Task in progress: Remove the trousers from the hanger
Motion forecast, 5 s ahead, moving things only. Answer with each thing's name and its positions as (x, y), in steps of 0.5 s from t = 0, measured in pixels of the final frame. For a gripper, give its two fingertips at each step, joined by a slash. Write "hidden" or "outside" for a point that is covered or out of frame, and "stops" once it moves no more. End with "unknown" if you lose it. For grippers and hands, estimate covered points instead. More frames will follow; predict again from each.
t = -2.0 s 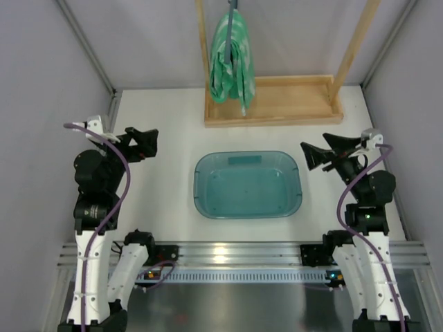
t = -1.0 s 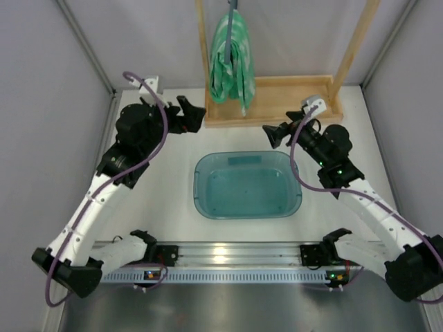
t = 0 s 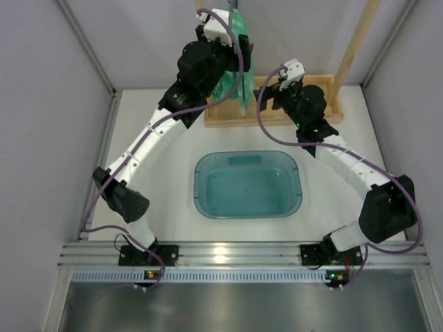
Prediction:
green tie-dye trousers: (232, 62) (232, 62) (233, 61) (233, 61) (233, 60) (237, 58) (251, 52) (271, 44) (286, 36) (317, 48) (297, 83)
blue-grey plastic hanger: (230, 28) (231, 28) (232, 27) (233, 27) (233, 27) (234, 26) (240, 22) (243, 19) (239, 17) (235, 16) (229, 17)
robot's left gripper: (225, 38)/(252, 44) (227, 34)/(235, 36) (228, 35)/(232, 36) (227, 35)/(231, 35) (228, 35)/(232, 36) (227, 37)/(232, 37) (230, 38)/(234, 38) (228, 37)/(232, 37) (225, 36)/(229, 36) (220, 34)/(224, 34) (216, 37)/(221, 37)
robot's right gripper: (254, 90)/(277, 78) (247, 81)/(270, 68) (241, 71)/(263, 58) (230, 63)/(253, 49) (230, 55)/(246, 47) (244, 50)/(245, 49) (267, 44)/(268, 44) (303, 42)/(304, 42) (321, 35)/(322, 35) (346, 15)/(348, 15) (319, 42)/(321, 41)

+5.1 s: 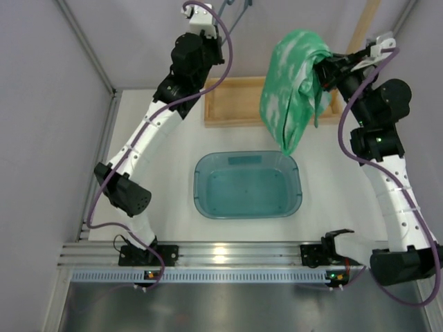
green tie-dye trousers: (294, 89) (280, 130) (277, 140) (272, 158) (264, 162) (267, 172) (260, 175) (246, 179) (240, 181) stops
blue-grey plastic hanger: (228, 17) (224, 18) (216, 21) stops
robot's left gripper: (215, 37)/(220, 38) (201, 40)/(229, 43) (184, 39)/(216, 43) (157, 93)/(187, 96) (169, 102)/(197, 104) (172, 110)/(199, 113) (172, 114)/(199, 117) (168, 115)/(196, 116) (168, 115)/(194, 115) (199, 136)/(200, 136) (217, 181)/(217, 181)
robot's right gripper: (314, 52)/(315, 51) (291, 99)/(292, 98) (284, 112)/(286, 111) (269, 131)/(270, 129) (282, 127)/(283, 126) (273, 141)/(274, 140) (245, 162)/(245, 161) (223, 180)/(225, 177) (223, 182)/(237, 156) (262, 147)/(281, 142) (254, 171)/(264, 168)

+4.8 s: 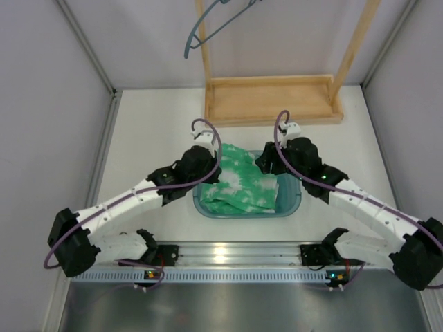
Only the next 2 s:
robot's left gripper: (220, 170)/(220, 170) (215, 182)/(218, 182) (190, 143)/(211, 142) (150, 147)/(173, 143) (152, 157)/(175, 153)
robot's right gripper: (257, 160)/(269, 158) (254, 180)/(266, 177) (273, 119)/(298, 115) (295, 134)/(318, 135) (295, 143)/(318, 144)

